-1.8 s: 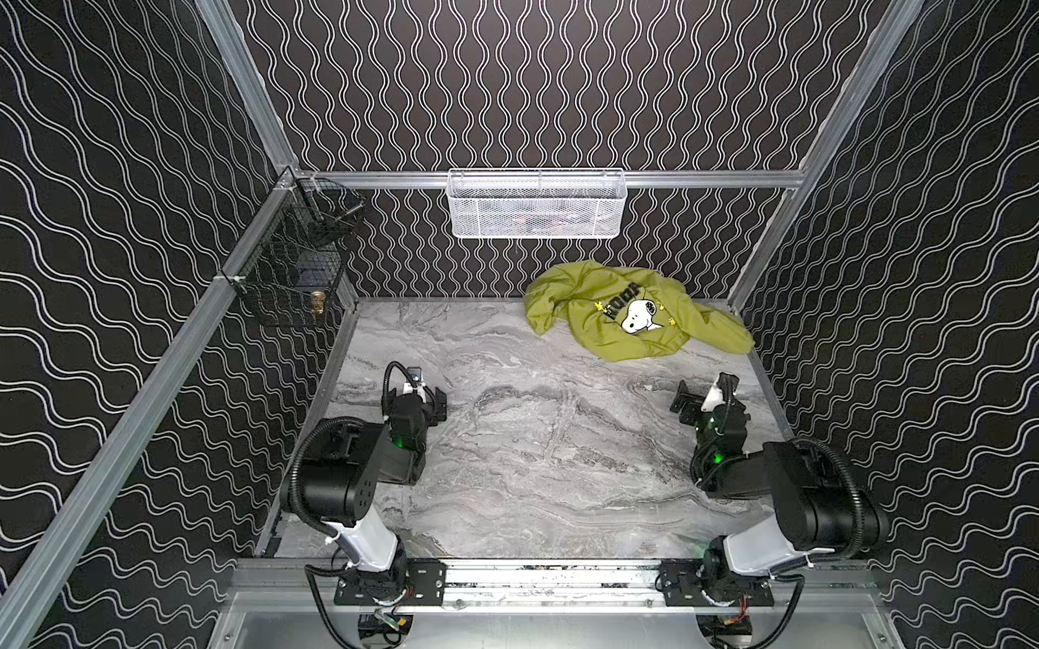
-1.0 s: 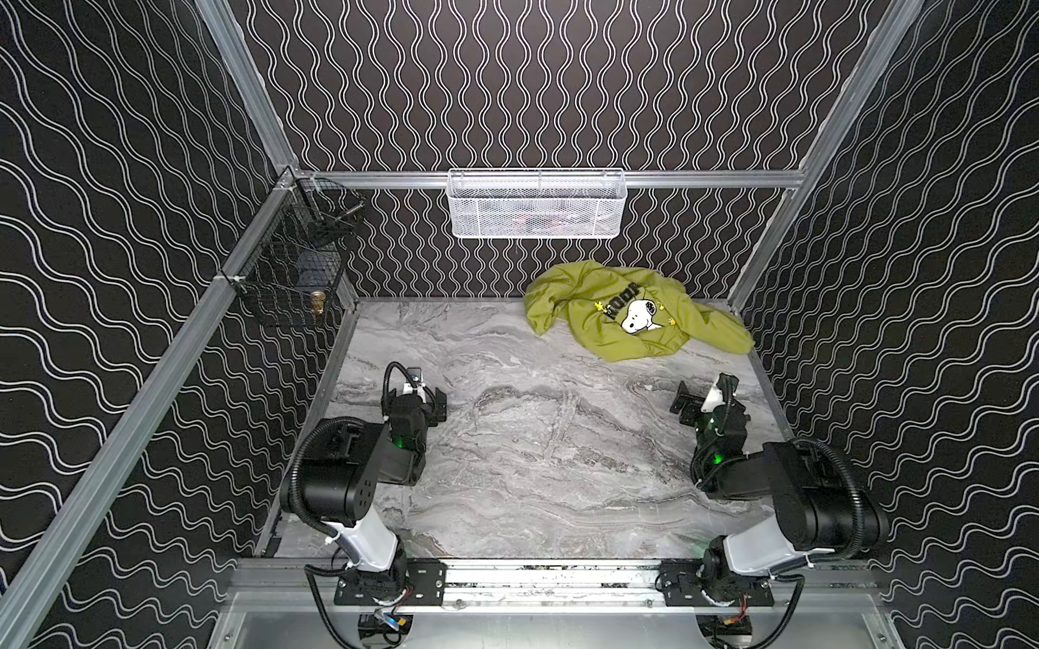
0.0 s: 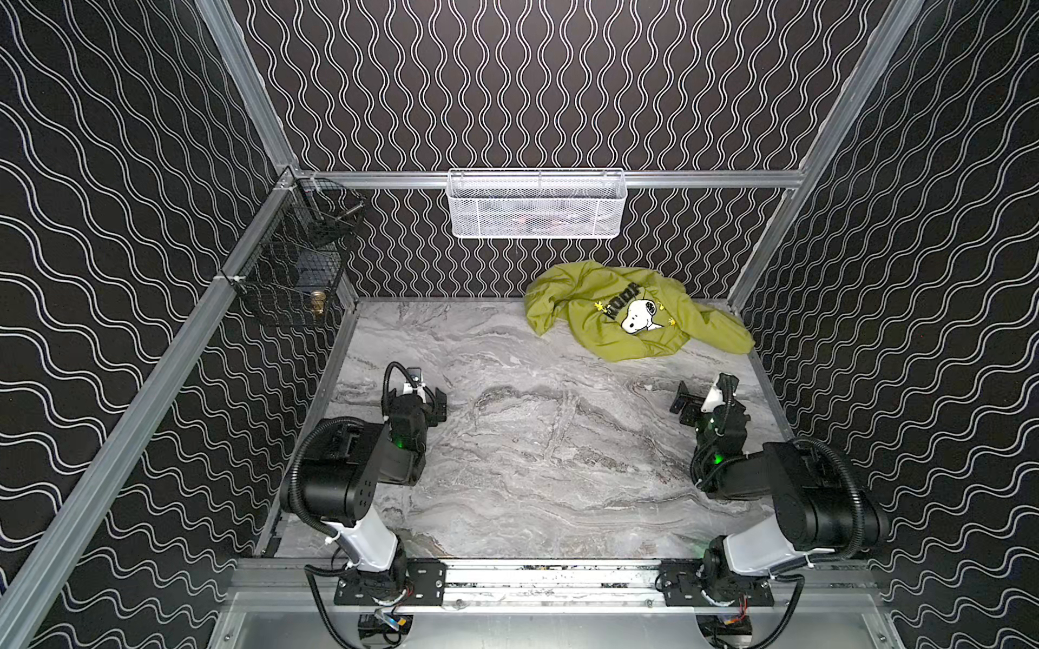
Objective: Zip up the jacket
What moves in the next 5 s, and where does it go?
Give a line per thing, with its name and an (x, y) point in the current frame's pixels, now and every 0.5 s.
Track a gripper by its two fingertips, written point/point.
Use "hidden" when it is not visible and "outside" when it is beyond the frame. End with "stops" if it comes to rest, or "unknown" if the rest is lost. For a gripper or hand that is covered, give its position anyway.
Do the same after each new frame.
green Snoopy jacket: (628, 310) (628, 310) (628, 310) (628, 310) (627, 312) (609, 333) (587, 365) (590, 378) (594, 386) (597, 387) (603, 387)
robot's left gripper: (397, 391)/(436, 390) (390, 367)/(431, 365) (386, 352)/(427, 338) (439, 374)/(463, 363) (450, 404)/(471, 393) (450, 394)/(469, 383) (451, 392)/(472, 379) (473, 392)/(497, 383) (503, 428)/(535, 438) (512, 422)/(531, 431) (557, 372)/(557, 372)
robot's right gripper: (683, 385)/(723, 393) (705, 362)/(747, 376) (700, 357)/(736, 377) (644, 329)/(667, 342) (619, 334)/(636, 341) (584, 364)/(584, 364) (593, 417)/(594, 417) (625, 395)/(646, 401) (623, 396)/(653, 404) (621, 420)/(650, 427) (615, 401)/(641, 408)

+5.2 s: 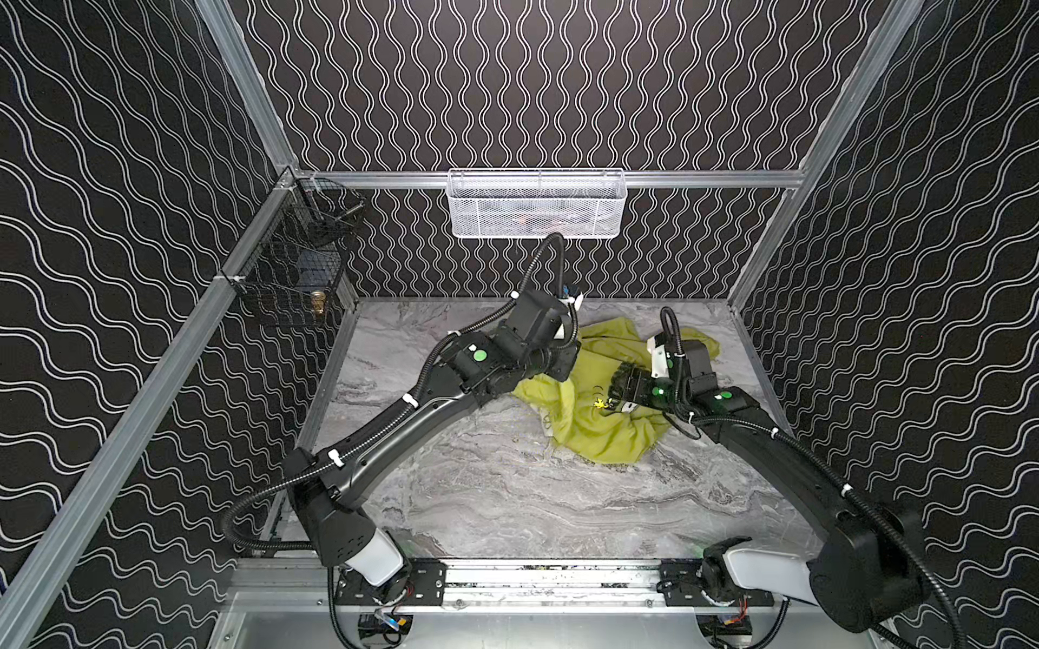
green Snoopy jacket: (607, 386) (604, 362) (598, 356) (591, 349) (586, 334) (581, 312) (579, 340) (577, 373) (575, 409) stops
robot's left gripper: (567, 343)/(567, 343) (570, 269)/(571, 269) (581, 237)/(582, 237) (574, 235)/(574, 235) (557, 224)/(557, 224) (533, 206)/(534, 206) (492, 172)/(493, 172) (529, 218)/(529, 218) (475, 264)/(476, 264) (447, 298)/(471, 291) (506, 366)/(530, 362)
robot's right gripper: (614, 383)/(637, 388) (600, 375)/(623, 369) (572, 397)/(601, 385) (581, 355)/(589, 355) (612, 316)/(612, 316) (637, 280)/(637, 280) (659, 267)/(659, 267) (613, 283)/(613, 283) (592, 304)/(605, 307) (605, 328)/(627, 333) (604, 398)/(627, 401)

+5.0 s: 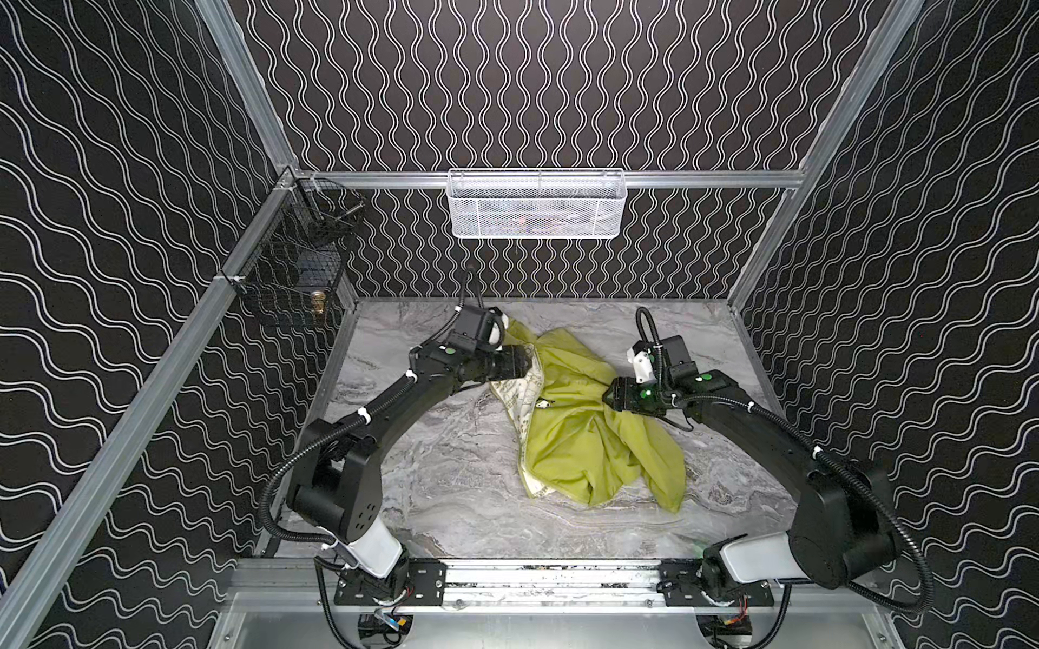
green Snoopy jacket: (573, 412) (574, 411) (578, 401) (581, 380) (565, 378) stops
robot's left gripper: (506, 366)/(530, 362) (532, 384)/(549, 384) (551, 341)/(552, 341) (538, 291)/(539, 291) (523, 289)/(523, 289) (518, 294)/(519, 294) (515, 300)/(515, 299) (499, 308)/(510, 298) (477, 325)/(491, 315) (449, 396)/(464, 383) (441, 397)/(453, 382)
robot's right gripper: (604, 398)/(627, 401) (617, 409)/(626, 410) (647, 350)/(647, 350) (654, 325)/(673, 332) (607, 378)/(630, 380) (591, 417)/(605, 416) (630, 390)/(630, 390) (639, 394)/(655, 398) (657, 390)/(669, 394) (661, 365)/(681, 371) (547, 437)/(569, 432)

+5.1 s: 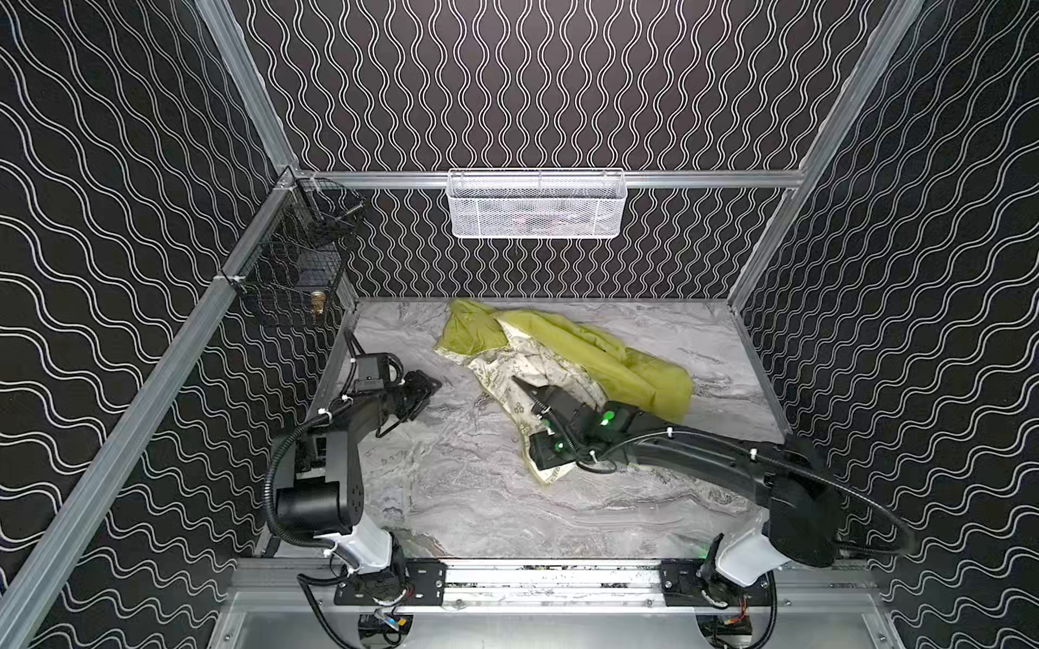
robot's left gripper: (430, 399)/(442, 383) (415, 408)/(424, 391) (433, 410)/(442, 393) (468, 403)/(474, 386) (481, 392)/(485, 377) (480, 363)/(480, 363) (449, 340)/(449, 339) (458, 329)/(459, 328) (504, 320)/(505, 319) (498, 321)/(513, 311) (467, 338)/(485, 328)
robot's right gripper: (533, 453)/(556, 445) (530, 484)/(551, 472) (553, 453)/(554, 453) (551, 434)/(552, 434) (546, 431)/(547, 431) (547, 436)/(548, 435) (521, 442)/(522, 442) (544, 426)/(545, 426) (578, 415)/(579, 415) (592, 411)/(607, 415) (550, 427)/(567, 425)

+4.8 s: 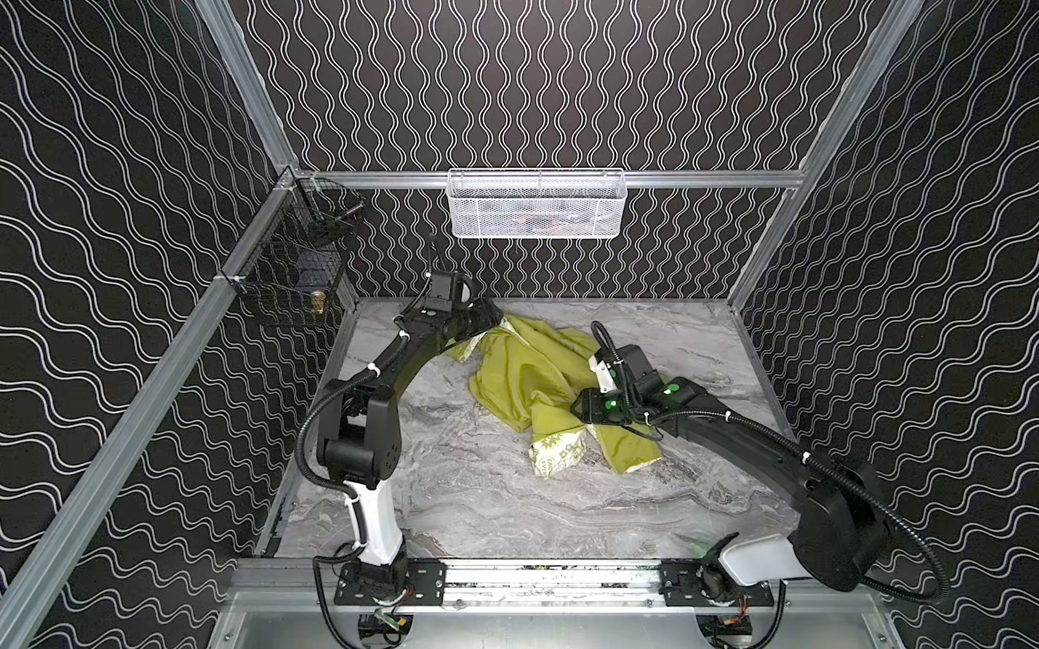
robot's left gripper: (484, 322)/(502, 313) (455, 374)/(472, 364) (464, 386)/(478, 375) (490, 382)/(499, 375) (492, 374)/(497, 370) (487, 367)/(492, 364) (484, 359)/(488, 355) (480, 363)/(489, 355) (507, 385)/(522, 376) (532, 392)/(545, 383) (539, 388)/(541, 387)
robot's right gripper: (572, 410)/(589, 410) (527, 457)/(546, 454) (541, 461)/(546, 459) (556, 450)/(556, 450) (592, 446)/(592, 446) (618, 434)/(618, 434) (619, 425)/(627, 429) (590, 430)/(600, 436) (573, 428)/(584, 436) (596, 421)/(606, 431) (591, 408)/(599, 417)

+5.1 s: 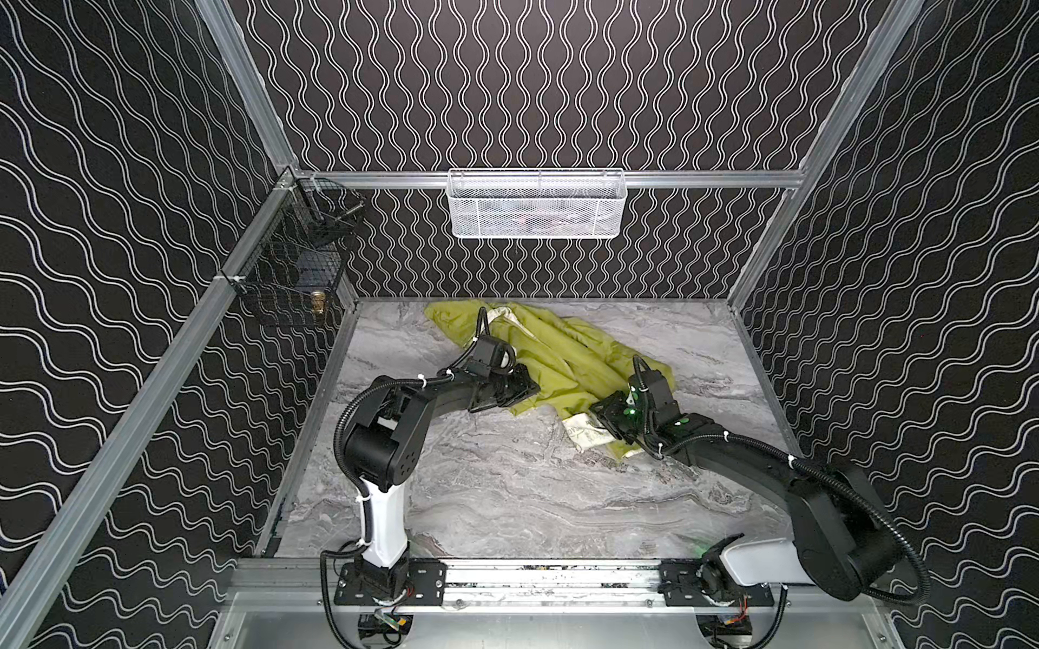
green Snoopy jacket: (555, 367) (555, 367) (550, 365) (545, 360) (541, 363) (532, 365) (532, 365) (537, 365) stops
robot's left gripper: (538, 389)/(540, 388) (538, 390)/(539, 390) (523, 384)/(523, 384) (502, 370)/(502, 370) (486, 352)/(486, 352) (469, 350)/(478, 342) (504, 395)/(519, 388) (535, 402)/(540, 400) (529, 385)/(531, 384) (515, 374)/(525, 372) (501, 363)/(518, 360)
robot's right gripper: (591, 407)/(598, 415) (597, 411)/(597, 411) (586, 408)/(586, 408) (576, 418)/(577, 418) (566, 455)/(566, 455) (571, 440)/(585, 444) (583, 428)/(603, 432) (596, 439)/(598, 440) (608, 442)/(610, 442) (605, 444)/(612, 447) (611, 414)/(627, 420)

